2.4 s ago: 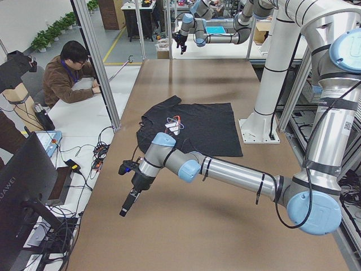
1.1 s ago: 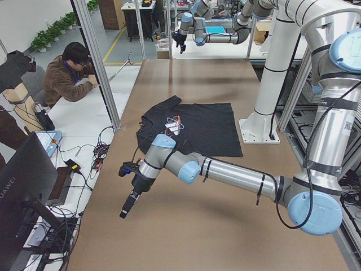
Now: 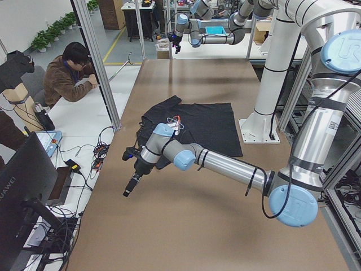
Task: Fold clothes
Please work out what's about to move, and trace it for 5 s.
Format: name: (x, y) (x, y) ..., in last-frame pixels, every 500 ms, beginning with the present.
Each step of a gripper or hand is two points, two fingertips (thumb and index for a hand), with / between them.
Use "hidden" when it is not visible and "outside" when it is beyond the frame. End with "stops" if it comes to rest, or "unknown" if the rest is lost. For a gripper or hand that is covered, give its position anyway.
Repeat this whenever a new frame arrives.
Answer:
left gripper: (125, 196)/(126, 195) (131, 180)/(131, 178) (136, 164)/(137, 162) (139, 157)/(140, 155) (141, 156)/(141, 154) (141, 155)/(142, 152) (141, 152)/(142, 150) stops
right gripper: (175, 54)/(177, 54) (172, 64)/(173, 64) (168, 75)/(170, 74) (168, 83)/(169, 83) (169, 91)/(172, 90) (171, 97)/(173, 96) (172, 97)/(174, 97) (174, 99)/(175, 98) (176, 99)/(177, 99) (177, 96)/(178, 96) (178, 94)/(180, 94)
human hand on the left: (95, 79)/(97, 84) (95, 79)/(97, 84) (95, 80)/(97, 84) (95, 80)/(98, 84) (95, 80)/(98, 84) (95, 80)/(98, 84) (95, 80)/(98, 84) (95, 80)/(98, 84) (89, 83)/(92, 87) (72, 91)/(75, 95) (55, 100)/(58, 103)

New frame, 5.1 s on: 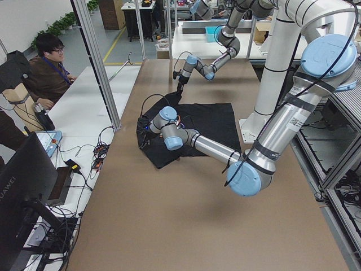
left gripper: (140, 150)/(141, 147) (140, 151)/(141, 149) (141, 151)/(141, 149) (141, 152)/(141, 150) (142, 153)/(142, 151) (146, 158)/(146, 156) (150, 163)/(150, 160) (153, 167)/(153, 164) (154, 168)/(154, 166) stops
right gripper: (179, 94)/(180, 94) (180, 97)/(181, 97) (177, 101)/(179, 101) (174, 105)/(176, 105) (172, 108)/(173, 108) stops
human hand on the left: (51, 102)/(53, 106) (49, 106)/(51, 109) (50, 103)/(52, 106) (52, 100)/(54, 103) (54, 96)/(56, 99) (60, 87)/(62, 91) (66, 78)/(68, 82) (72, 73)/(75, 77) (77, 77)/(80, 81) (83, 81)/(86, 84) (87, 84)/(90, 87)
human hand on the right: (72, 80)/(76, 79) (71, 82)/(74, 81) (72, 80)/(75, 80) (72, 79)/(76, 78) (74, 77)/(78, 77) (81, 76)/(84, 78) (88, 75)/(91, 78) (92, 75)/(94, 79) (89, 76)/(92, 80) (86, 78)/(89, 81) (84, 79)/(88, 82)

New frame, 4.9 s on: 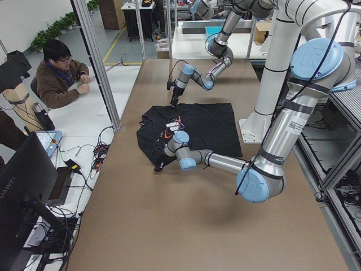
left gripper: (156, 171)/(156, 170) (158, 158)/(158, 157) (161, 146)/(161, 144) (162, 134)/(162, 132) (163, 124)/(163, 123) (161, 124)/(163, 123) (170, 127)/(172, 126) (180, 131)/(183, 129) (190, 134)/(192, 132) (198, 137)/(201, 136) (207, 141)/(209, 139)
right gripper: (172, 108)/(173, 108) (172, 108)/(173, 108) (172, 108)/(173, 108) (173, 107)/(174, 107) (173, 106)/(175, 106) (173, 106)/(175, 106) (183, 96)/(185, 96) (191, 92)/(194, 92) (200, 93)/(202, 93) (209, 97)/(212, 97) (219, 100)/(221, 100)
human hand on the left: (87, 85)/(90, 88) (86, 82)/(90, 85) (86, 79)/(89, 82) (83, 77)/(86, 80) (80, 76)/(83, 79) (79, 75)/(82, 78) stops
human hand on the right: (84, 79)/(87, 82) (85, 78)/(88, 81) (85, 78)/(89, 80) (78, 70)/(80, 70) (71, 63)/(69, 60) (80, 74)/(79, 77) (83, 78)/(81, 82) stops

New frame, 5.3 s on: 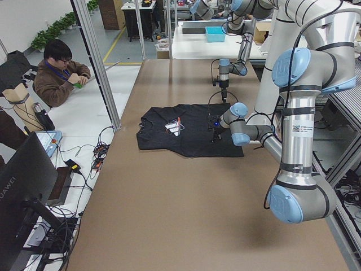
left gripper: (212, 142)/(214, 141) (211, 142)/(214, 141) (211, 142)/(213, 141) (214, 142)/(217, 141) (223, 145)/(225, 143) (230, 150)/(232, 148) (238, 156)/(239, 153) (240, 158)/(242, 156) (240, 157)/(240, 156) (240, 150)/(241, 149) (241, 143)/(241, 142)

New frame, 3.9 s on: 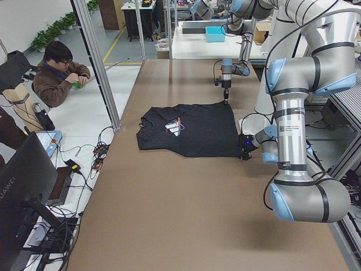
black T-shirt: (191, 130) (191, 129) (191, 128) (194, 127) (202, 124) (205, 123) (205, 123) (199, 124) (195, 125) (191, 125) (187, 125)
left gripper: (240, 158)/(240, 157) (240, 151)/(241, 150) (241, 144)/(241, 143) (242, 136)/(243, 134) (245, 126)/(245, 125) (242, 120)/(243, 119) (236, 117)/(236, 116) (219, 119)/(220, 118) (206, 126)/(207, 125) (194, 133)/(194, 132) (183, 139)/(183, 138)
right gripper: (226, 103)/(227, 103) (226, 101)/(227, 101) (226, 98)/(227, 98) (229, 93)/(230, 93) (234, 82)/(236, 82) (230, 81)/(231, 81) (224, 81)/(225, 81) (210, 83)/(211, 83) (202, 86)/(203, 86) (194, 88)/(195, 88) (187, 90)/(188, 90)

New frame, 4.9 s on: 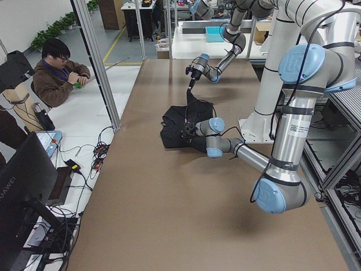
left gripper: (184, 139)/(184, 138) (177, 142)/(178, 140) (171, 144)/(171, 143) (168, 142)/(169, 141) (168, 143)/(168, 142) (168, 147)/(169, 144) (168, 148)/(169, 146) stops
right gripper: (188, 90)/(190, 90) (183, 91)/(184, 91) (177, 91)/(178, 91) (174, 91)/(176, 91) (178, 92)/(180, 93) (183, 94)/(187, 95) (190, 96)/(194, 97) (199, 101)/(203, 101) (203, 102)/(206, 102) (204, 102)/(205, 102) (207, 99)/(208, 99)

